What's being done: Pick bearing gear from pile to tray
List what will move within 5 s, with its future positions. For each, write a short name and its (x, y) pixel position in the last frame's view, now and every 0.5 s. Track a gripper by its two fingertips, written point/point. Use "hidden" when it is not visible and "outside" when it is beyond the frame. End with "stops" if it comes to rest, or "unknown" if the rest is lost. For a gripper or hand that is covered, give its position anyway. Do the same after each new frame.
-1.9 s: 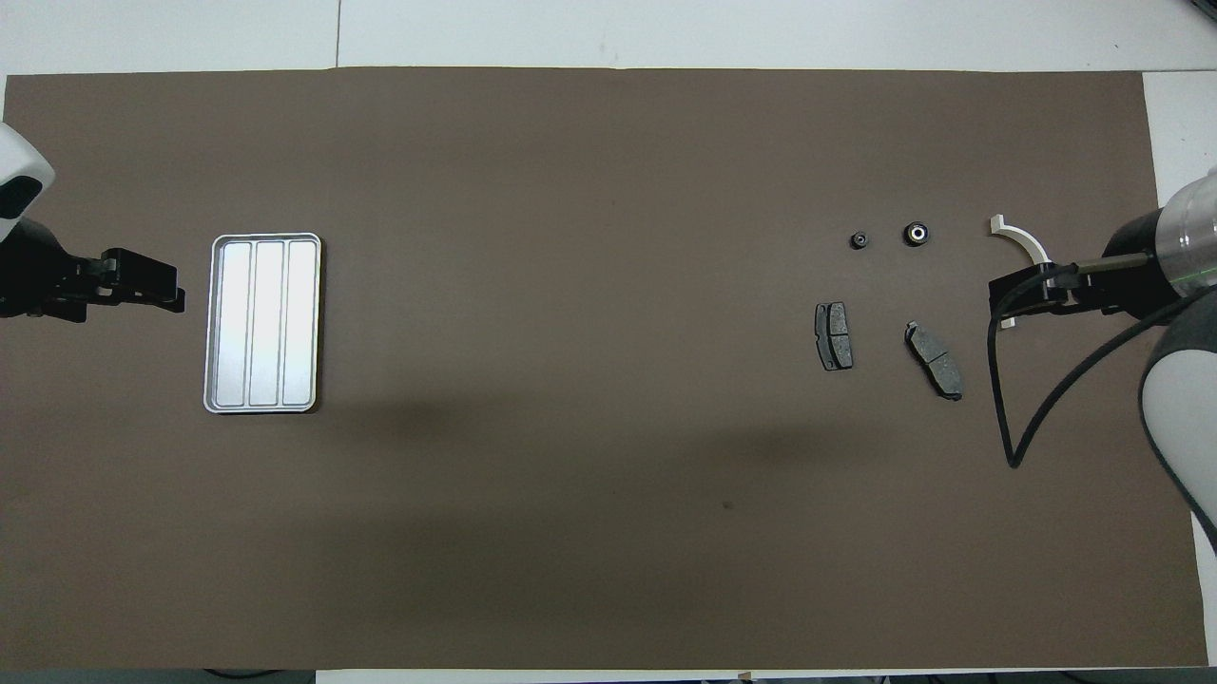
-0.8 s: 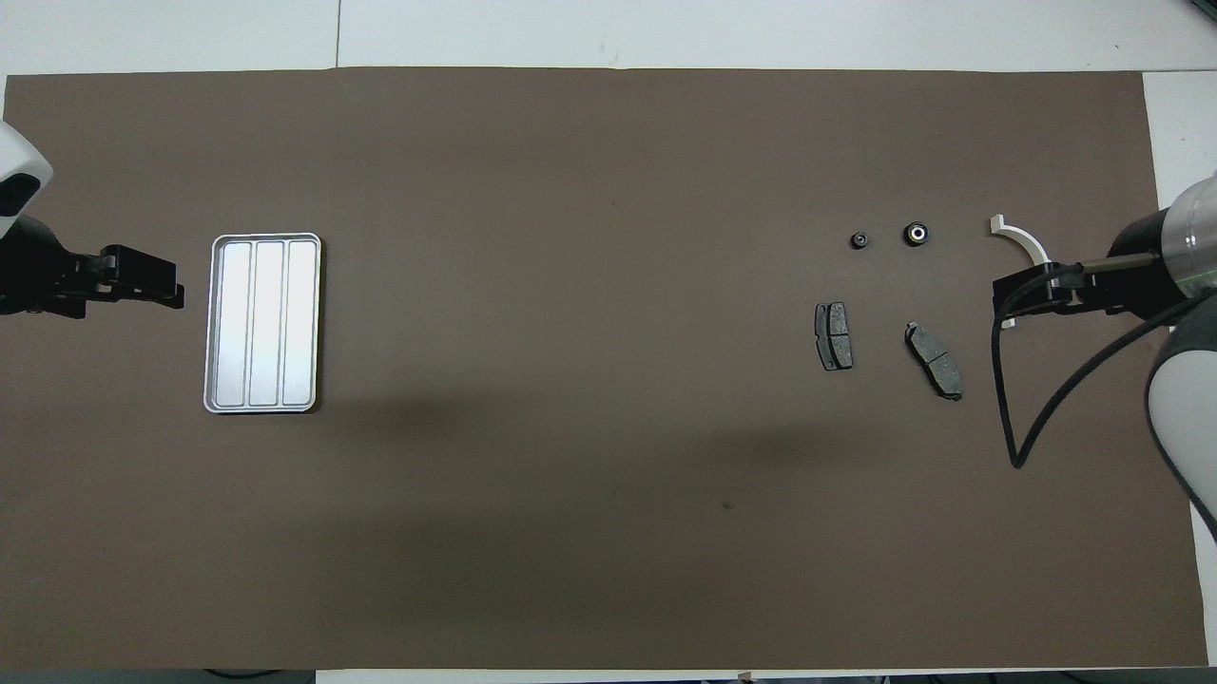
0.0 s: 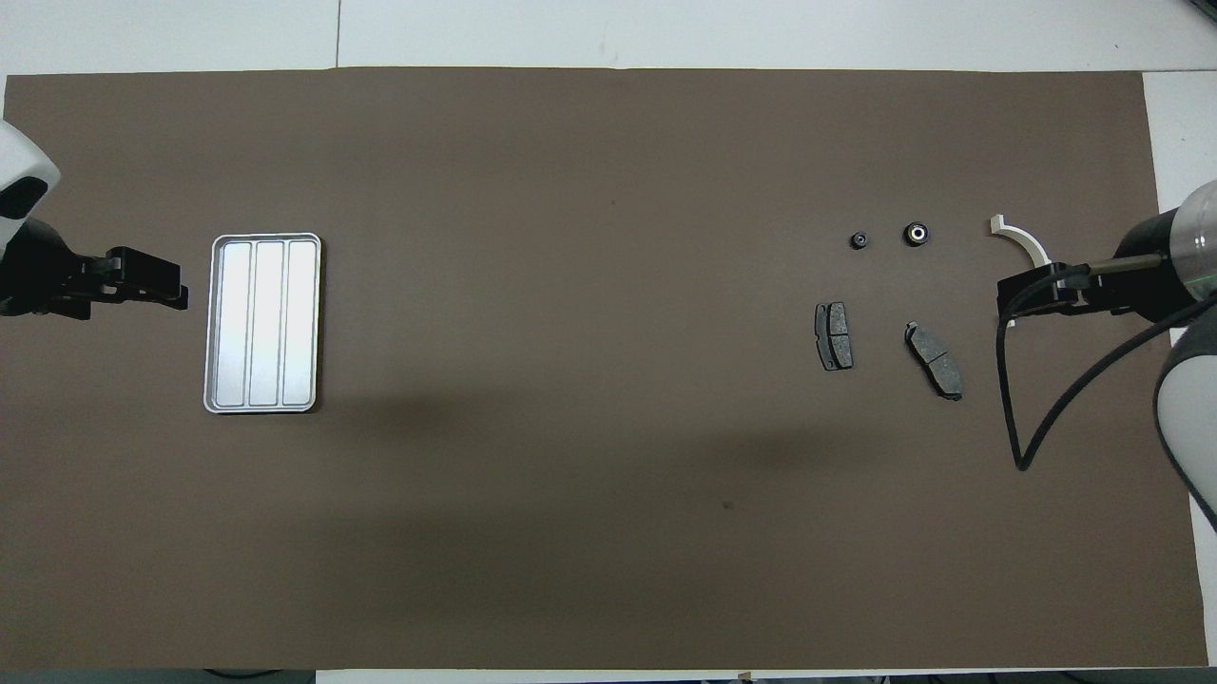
robot's right gripper: (1111, 302)/(1006, 308) (1111, 302)/(1006, 308) (1110, 301)/(1006, 306) (1107, 302)/(1003, 307) (1068, 283)/(972, 288) (999, 260)/(917, 259) (942, 259)/(870, 248) (908, 253)/(843, 235) (884, 249)/(821, 229) stops

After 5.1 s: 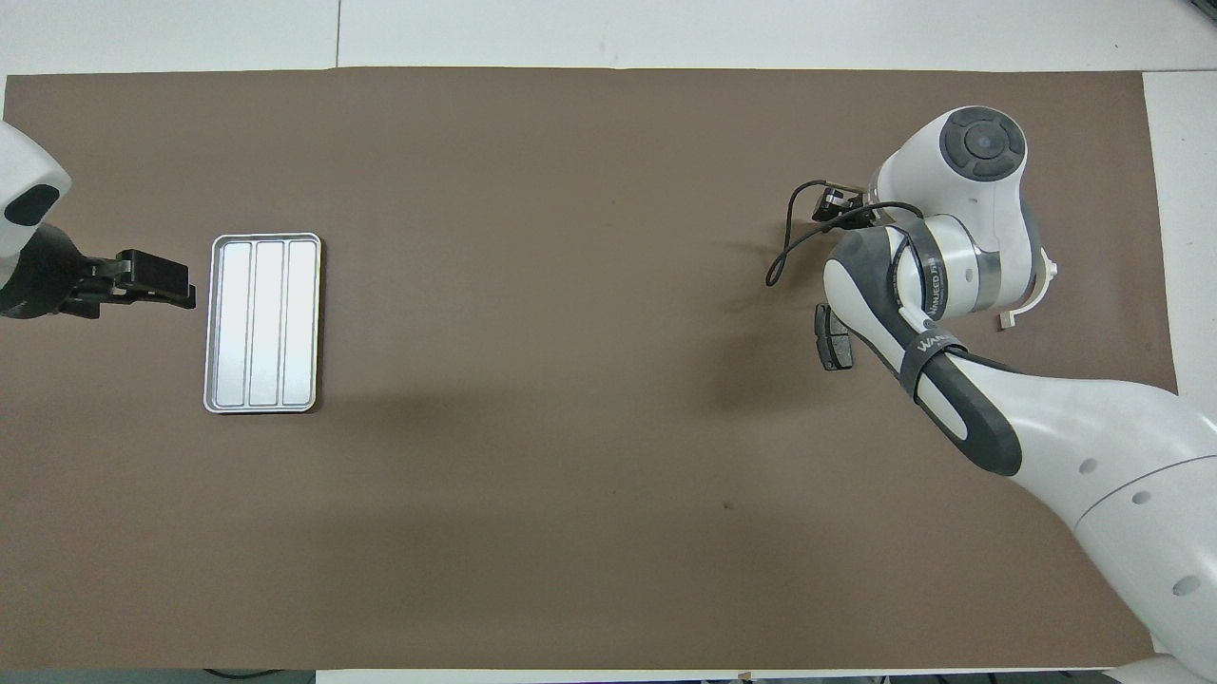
robot's right gripper: (878, 242)/(828, 226) (877, 243)/(832, 228) (868, 240)/(839, 231) (862, 238)/(846, 233) (871, 245)/(855, 240) (903, 248)/(884, 243) (896, 268)/(874, 264) (799, 300)/(778, 293) (682, 337)/(662, 327) (586, 395)/(567, 384) (574, 410)/(557, 401)

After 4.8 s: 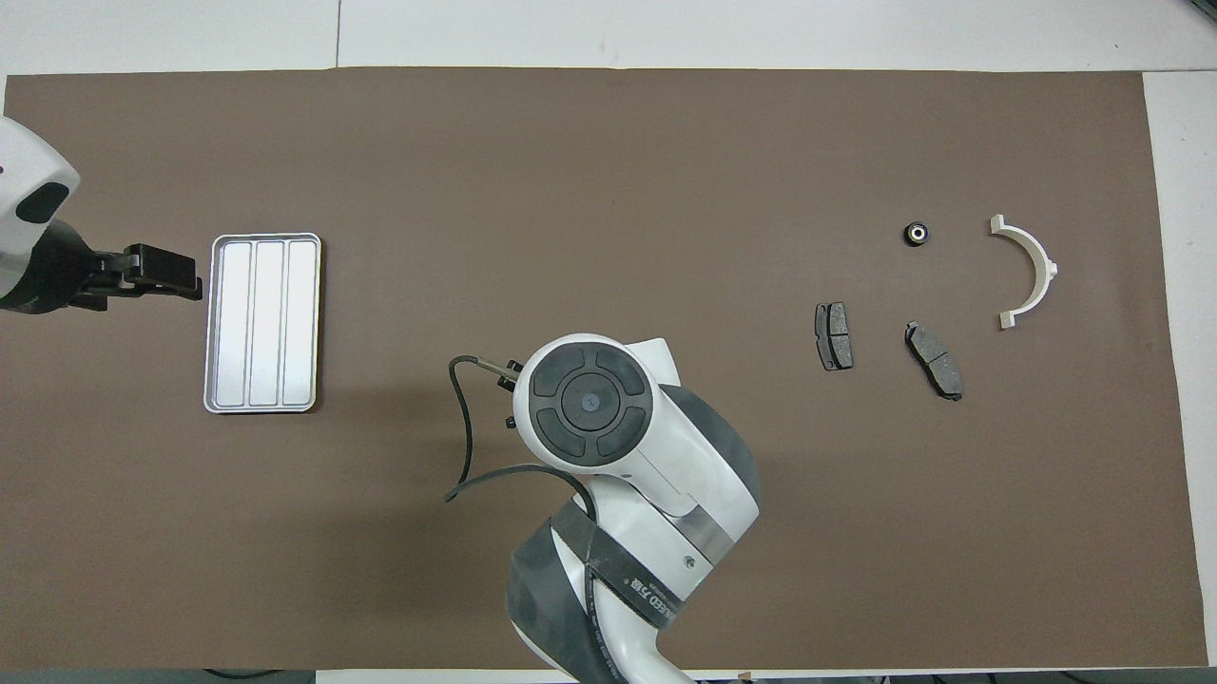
robot's right gripper: (572, 410)/(554, 400) (589, 409)/(572, 400) (594, 413)/(578, 405) (592, 408)/(577, 400) (597, 406)/(582, 399) (614, 407)/(568, 384) (670, 339)/(603, 306) (832, 259)/(753, 248) (956, 235)/(876, 228) (978, 238)/(902, 232) (981, 241)/(905, 236)

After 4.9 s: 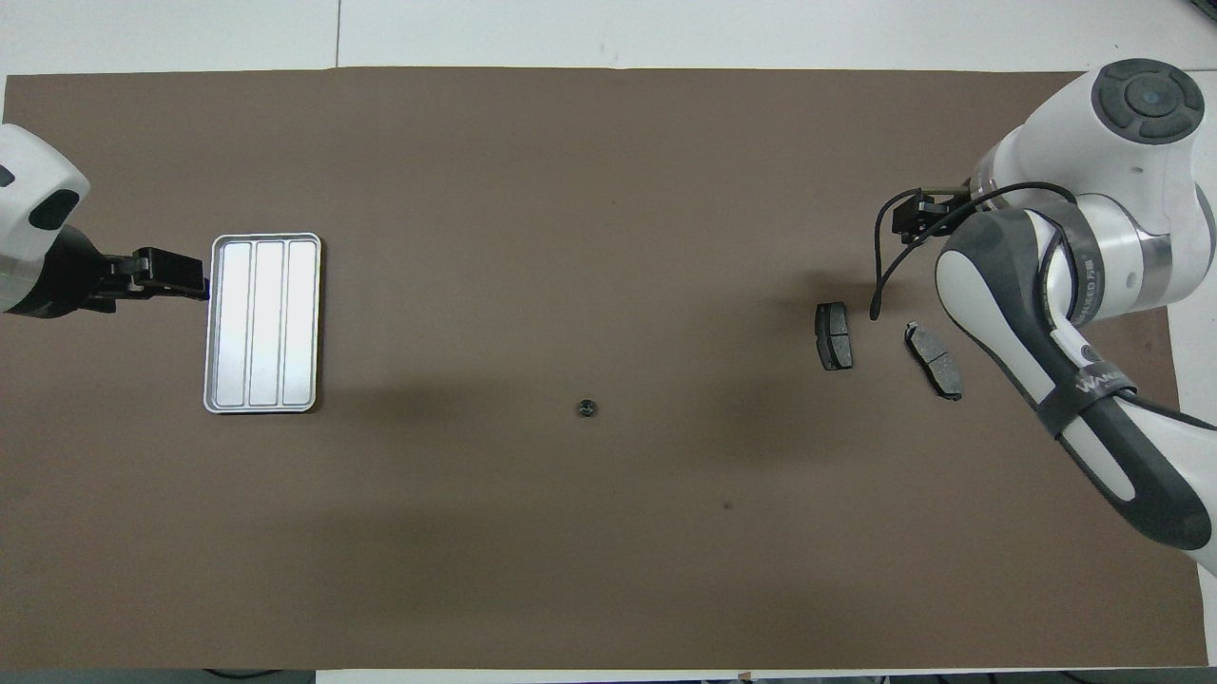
robot's left gripper: (197, 287)/(108, 299) (234, 307)/(147, 318) (388, 325)/(305, 337) (460, 327)/(381, 341) (526, 341)/(452, 355) (551, 347)/(481, 362) (569, 353)/(502, 368) (609, 368)/(542, 383) (619, 394)/(554, 408) (619, 404)/(554, 417) (608, 408)/(570, 415)
robot's right gripper: (982, 242)/(907, 236) (983, 228)/(908, 222) (974, 229)/(904, 220) (951, 239)/(886, 225) (947, 240)/(884, 225) (946, 240)/(884, 224) (933, 238)/(894, 228) (927, 238)/(904, 232) (923, 242)/(900, 236) (938, 237)/(913, 232) (965, 235)/(937, 232)

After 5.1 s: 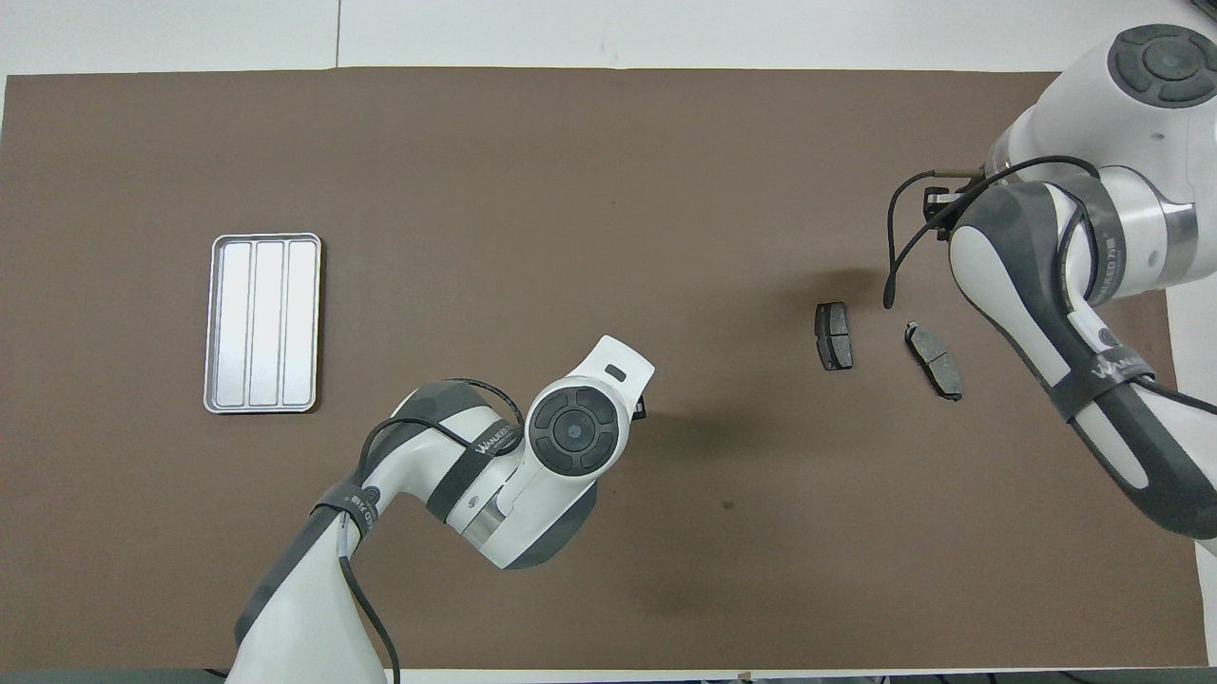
small black bearing gear: hidden hidden hidden hidden hidden hidden (222, 284) (195, 318) (250, 328) (274, 333) (273, 337)
robot's left gripper: (605, 408)/(572, 414) (599, 404)/(571, 410) (599, 403)/(571, 408) (593, 403)/(576, 407) (585, 385)/(568, 388) (455, 311)/(435, 314) (185, 293)/(164, 293) (189, 321)/(170, 321) (237, 331)/(220, 331) (273, 334)/(256, 334) (273, 335)/(255, 336)
robot's right gripper: (971, 235)/(942, 233) (988, 242)/(957, 240) (995, 241)/(962, 239) (995, 242)/(962, 240) (995, 242)/(961, 241) (967, 245)/(934, 243) (828, 281)/(797, 272) (652, 346)/(626, 329) (603, 410)/(580, 395) (603, 438)/(581, 427) (601, 435)/(579, 424)

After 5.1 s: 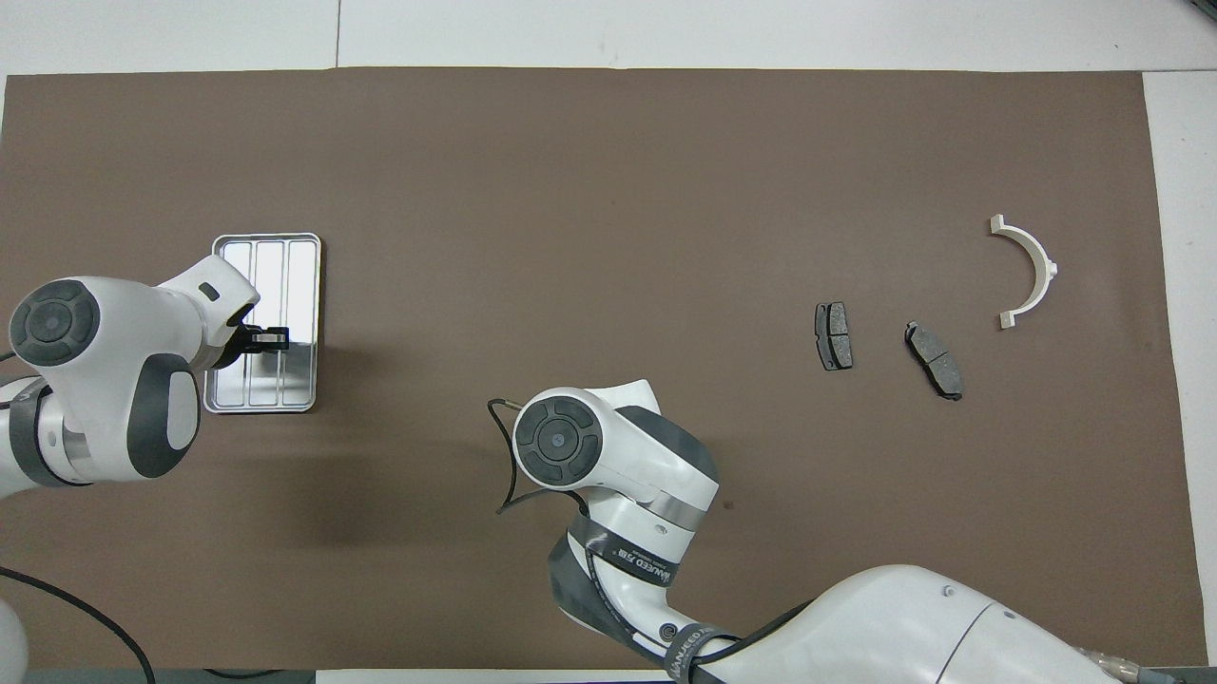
robot's left gripper: (274, 339)/(253, 339) (269, 315)/(204, 316) (414, 310)/(350, 320) (559, 366)/(494, 378) (606, 405)/(545, 416) (608, 418)/(547, 429) (610, 418)/(554, 428) (605, 418)/(561, 427) (595, 418)/(572, 423) (565, 377)/(540, 382) (351, 294)/(322, 298)
robot's right gripper: (602, 435)/(578, 423) (645, 383)/(586, 347) (685, 312)/(617, 275) (759, 269)/(680, 255) (854, 233)/(772, 242) (977, 226)/(891, 244) (1077, 265)/(980, 279) (1114, 303)/(1010, 319) (1115, 288)/(1011, 302) (1114, 275)/(1010, 289) (1093, 277)/(993, 288)

